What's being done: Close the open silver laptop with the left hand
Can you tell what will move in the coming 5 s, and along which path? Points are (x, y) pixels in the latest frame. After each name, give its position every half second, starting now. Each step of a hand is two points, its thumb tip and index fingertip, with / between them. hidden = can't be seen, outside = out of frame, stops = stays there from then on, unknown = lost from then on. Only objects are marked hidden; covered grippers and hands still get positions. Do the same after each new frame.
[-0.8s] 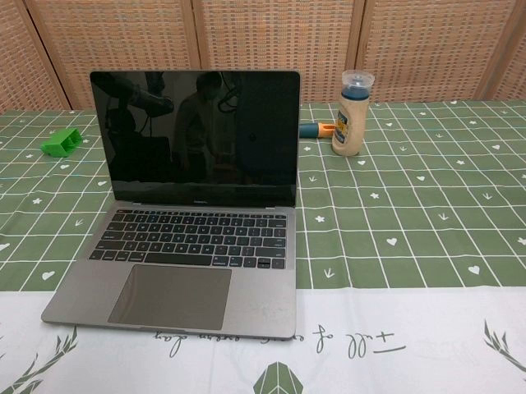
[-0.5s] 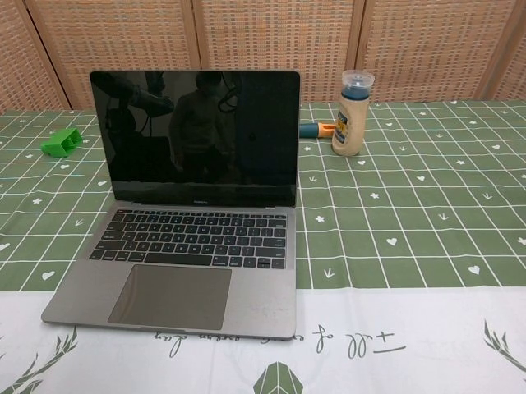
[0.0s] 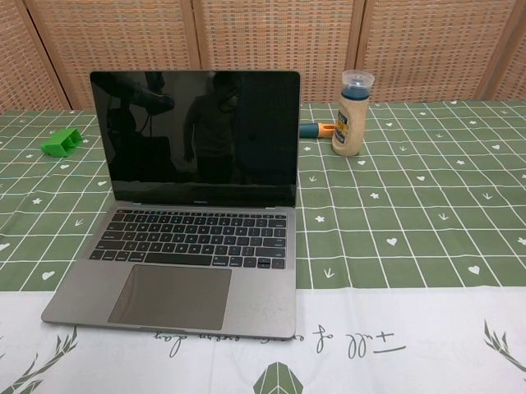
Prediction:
silver laptop: (187, 209) (187, 209) (187, 209) (187, 209) (187, 209) (188, 209) (191, 216) (187, 238) (183, 266) (186, 269) (187, 271)
left robot hand: outside (0, 45)/(16, 29) (75, 33)/(109, 25) (140, 34)/(187, 34) (152, 52)/(187, 67) (161, 51)/(188, 76) (170, 59)/(197, 89) (142, 111)/(175, 146) (118, 184)/(154, 225) (115, 236)/(146, 275) (94, 250)/(131, 286)

